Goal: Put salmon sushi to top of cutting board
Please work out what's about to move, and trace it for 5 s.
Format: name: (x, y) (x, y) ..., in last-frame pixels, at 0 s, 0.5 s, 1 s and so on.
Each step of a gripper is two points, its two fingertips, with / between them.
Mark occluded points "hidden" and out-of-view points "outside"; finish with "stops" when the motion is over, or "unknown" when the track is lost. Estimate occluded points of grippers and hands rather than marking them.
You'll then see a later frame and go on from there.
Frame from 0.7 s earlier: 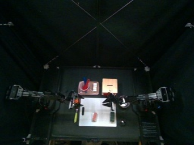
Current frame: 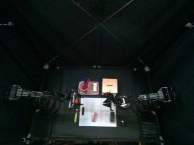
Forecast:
robot's left gripper: (83, 97)/(82, 105) (83, 97)/(82, 105) (83, 96)/(82, 103) (83, 94)/(82, 101) (82, 92)/(82, 100) (82, 92)/(81, 100) (81, 92)/(81, 99) (81, 92)/(81, 99) (81, 92)/(81, 99) (81, 92)/(81, 100) (82, 93)/(81, 101)
robot's right gripper: (103, 107)/(103, 102) (109, 111)/(110, 108) (105, 112)/(108, 111) (98, 114)/(103, 113) (92, 117)/(98, 116) (92, 117)/(98, 115) (91, 116)/(97, 115) (92, 115)/(97, 113) (95, 113)/(99, 110) (102, 109)/(105, 105) (106, 107)/(108, 102)

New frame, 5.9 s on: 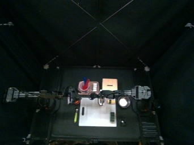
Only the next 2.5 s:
robot's right gripper: (101, 103)/(101, 97) (100, 104)/(100, 97) (100, 105)/(100, 99) (101, 108)/(102, 101) (102, 105)/(103, 99) (105, 107)/(105, 100)

